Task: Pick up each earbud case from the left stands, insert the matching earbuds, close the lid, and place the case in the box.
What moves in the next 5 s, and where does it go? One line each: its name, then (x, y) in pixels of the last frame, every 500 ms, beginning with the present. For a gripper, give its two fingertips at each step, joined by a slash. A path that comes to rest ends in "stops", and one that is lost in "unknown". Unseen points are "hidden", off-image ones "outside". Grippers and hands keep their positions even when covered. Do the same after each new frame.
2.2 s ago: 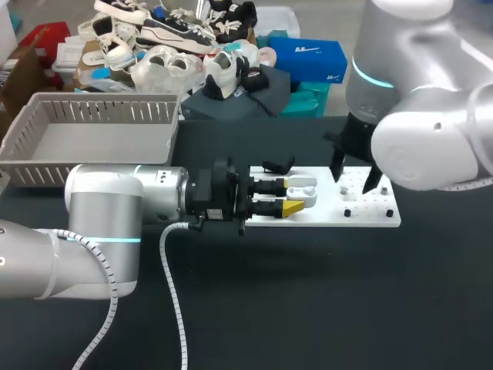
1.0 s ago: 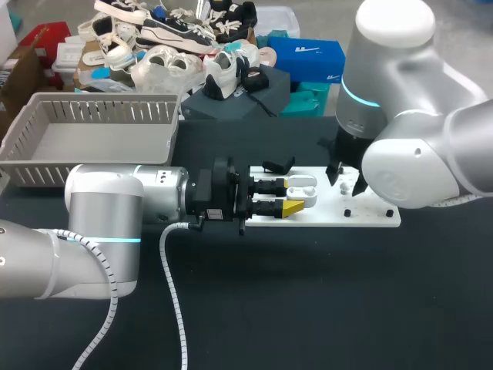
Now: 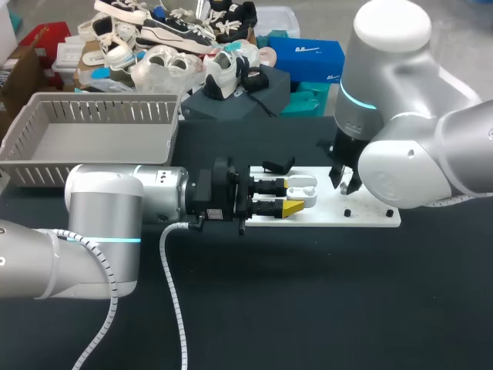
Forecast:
white earbud: (344, 187) (344, 184) (346, 170) (340, 168) (322, 175) (310, 179) (301, 182) (301, 185) (298, 183) stops
robot's right gripper: (340, 187)/(349, 192) (341, 185)/(347, 189) (344, 171)/(350, 174) (338, 169)/(346, 171) (321, 176)/(330, 178) (296, 184)/(305, 184) (293, 185)/(302, 184) (298, 186)/(306, 185) (294, 182)/(303, 181) (292, 184)/(300, 182) (293, 187)/(301, 185)

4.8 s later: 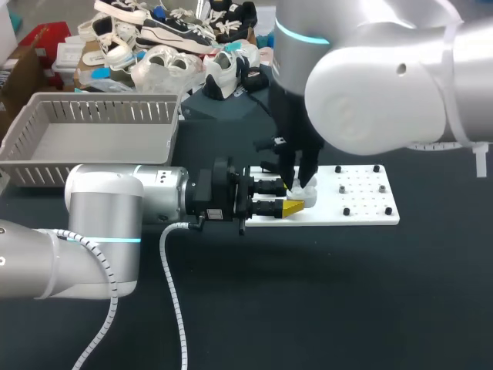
robot's right gripper: (292, 186)/(300, 185) (294, 187)/(302, 185) (293, 186)/(301, 184) (292, 187)/(300, 185) (293, 190)/(301, 188) (287, 190)/(305, 187) (292, 169)/(335, 168) (309, 161)/(361, 167) (313, 165)/(364, 171) (310, 170)/(360, 176) (307, 177)/(358, 183)

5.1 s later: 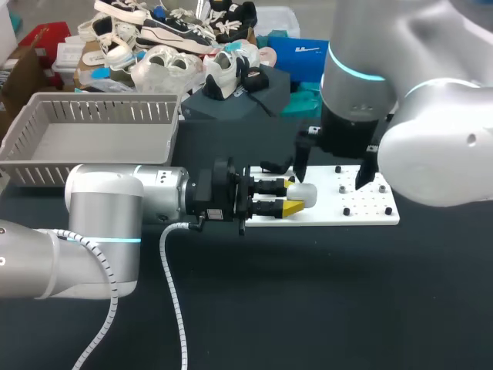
white earbud case: (302, 195) (302, 195) (290, 173) (248, 150) (208, 126) (180, 105) (155, 98) (146, 109) (148, 127) (148, 142) (146, 148)
robot's left gripper: (304, 192)/(304, 203) (304, 192)/(304, 203) (291, 170)/(291, 182) (255, 148)/(256, 159) (205, 124)/(209, 134) (179, 98)/(185, 106) (151, 98)/(159, 105) (128, 101)/(136, 107) (133, 105)/(141, 111) (131, 104)/(145, 113) (146, 91)/(171, 112)
robot's right gripper: (306, 180)/(357, 186) (309, 166)/(360, 175) (338, 179)/(389, 188) (355, 181)/(405, 190) stops

